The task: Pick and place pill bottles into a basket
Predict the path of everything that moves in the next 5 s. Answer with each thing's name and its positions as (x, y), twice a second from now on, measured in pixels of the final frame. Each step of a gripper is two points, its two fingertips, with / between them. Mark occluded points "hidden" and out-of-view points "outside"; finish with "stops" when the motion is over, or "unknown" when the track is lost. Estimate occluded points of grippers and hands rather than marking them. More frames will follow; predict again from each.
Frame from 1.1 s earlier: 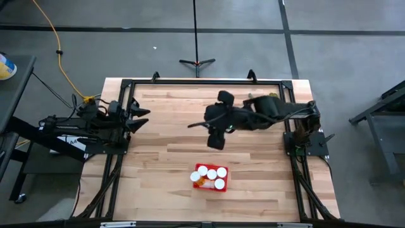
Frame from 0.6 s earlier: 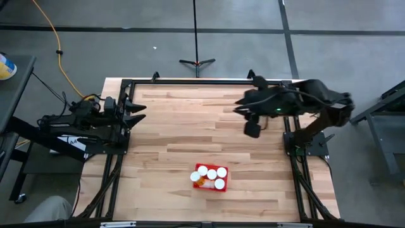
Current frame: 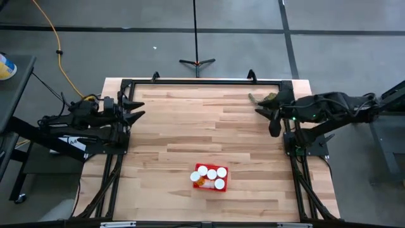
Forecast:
robot's left gripper: (144, 104)/(145, 113) (136, 101)/(137, 109) (137, 101)/(139, 109) (137, 101)/(139, 109) (136, 100)/(138, 108) (138, 99)/(140, 107) (147, 105)/(149, 112) (150, 111)/(152, 119) (152, 115)/(153, 123) (157, 121)/(158, 126) (160, 129)/(160, 132)
robot's right gripper: (254, 110)/(256, 105) (266, 106)/(267, 103) (275, 103)/(276, 103) (277, 103)/(277, 103) (282, 97)/(282, 97) (273, 101)/(273, 101) (265, 106)/(265, 106) (260, 115)/(260, 115) (259, 120)/(259, 120) (258, 123)/(258, 123) (258, 124)/(258, 124)

